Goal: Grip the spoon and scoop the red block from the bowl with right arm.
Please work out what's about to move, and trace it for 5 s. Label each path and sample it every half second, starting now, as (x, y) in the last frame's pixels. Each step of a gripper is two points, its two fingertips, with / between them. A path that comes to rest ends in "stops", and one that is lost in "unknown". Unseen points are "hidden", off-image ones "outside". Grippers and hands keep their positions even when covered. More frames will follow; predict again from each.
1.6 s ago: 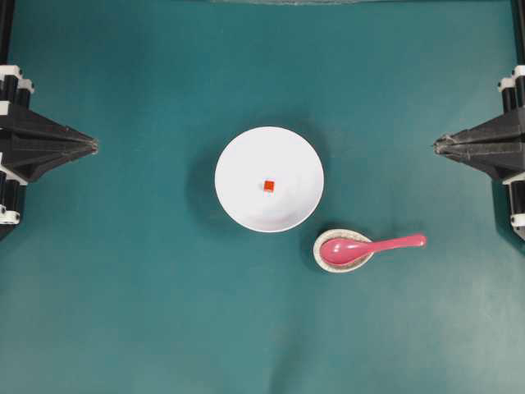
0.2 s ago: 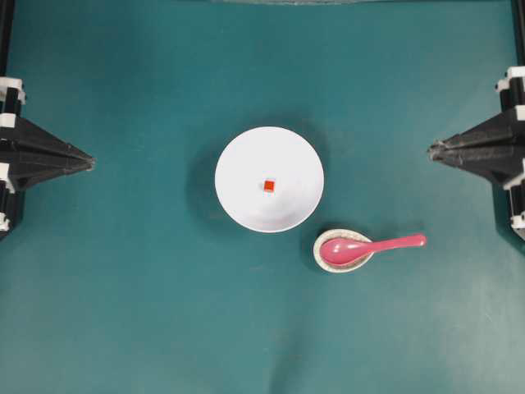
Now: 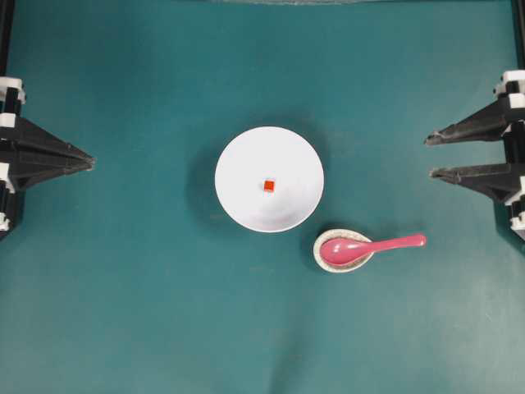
pink spoon: (368, 248) (368, 248) (368, 248) (368, 248) (368, 248) (368, 248) (368, 248) (368, 248) (368, 248) (364, 234) (357, 211)
robot's left gripper: (86, 151)/(85, 159) (86, 145)/(85, 153) stops
robot's right gripper: (427, 185)/(422, 127) (400, 211)/(395, 158) (395, 236)/(388, 189) (391, 255)/(383, 209) (383, 259)/(377, 215) (383, 259)/(378, 216) (384, 262)/(379, 222) (382, 261)/(377, 221) (381, 255)/(378, 227) (379, 251)/(375, 222) (372, 230)/(369, 199)

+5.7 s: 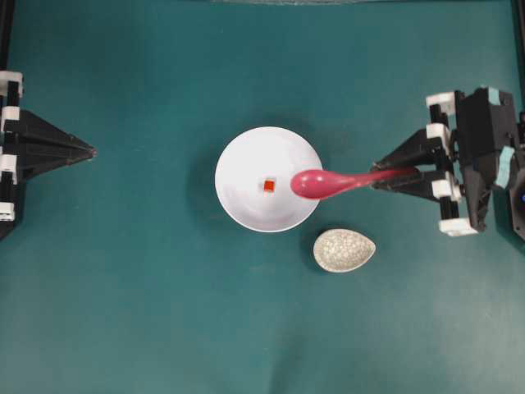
pink spoon: (348, 181) (329, 179) (312, 175) (311, 173) (305, 177) (289, 177) (271, 176) (266, 175) (266, 172) (266, 172) (271, 169)
small red block: (269, 186) (269, 186) (269, 186) (269, 186) (266, 186) (254, 184) (239, 182) (233, 179) (229, 176) (231, 176) (237, 172)
robot's right gripper: (367, 191)/(366, 158) (352, 177)/(352, 145) (319, 179)/(319, 150) (316, 174)/(316, 145) (308, 177)/(308, 149) (288, 175)/(289, 147) (269, 177)/(270, 148) (261, 174)/(262, 145) (266, 172)/(267, 143) (266, 172)/(268, 143) (272, 172)/(275, 144)

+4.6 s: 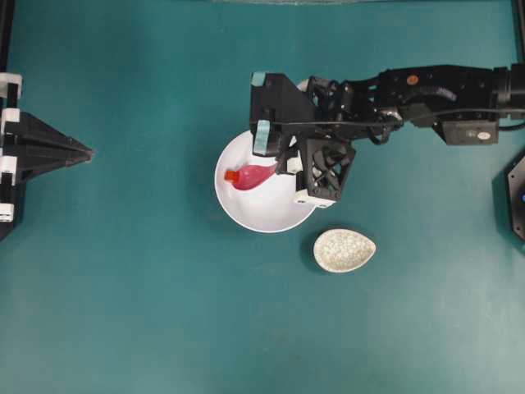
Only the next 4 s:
pink spoon: (266, 172) (271, 168) (276, 160) (286, 162) (297, 170) (295, 169) (294, 162) (294, 158) (294, 158)
small red block: (231, 176) (238, 171) (241, 160) (251, 159) (261, 167) (258, 167) (257, 159) (257, 155) (258, 154)
robot's right gripper: (266, 173)/(269, 145) (276, 172)/(279, 144) (285, 176)/(288, 148) (299, 170)/(304, 141) (314, 178)/(318, 149) (312, 180)/(315, 149) (311, 168)/(315, 137) stops

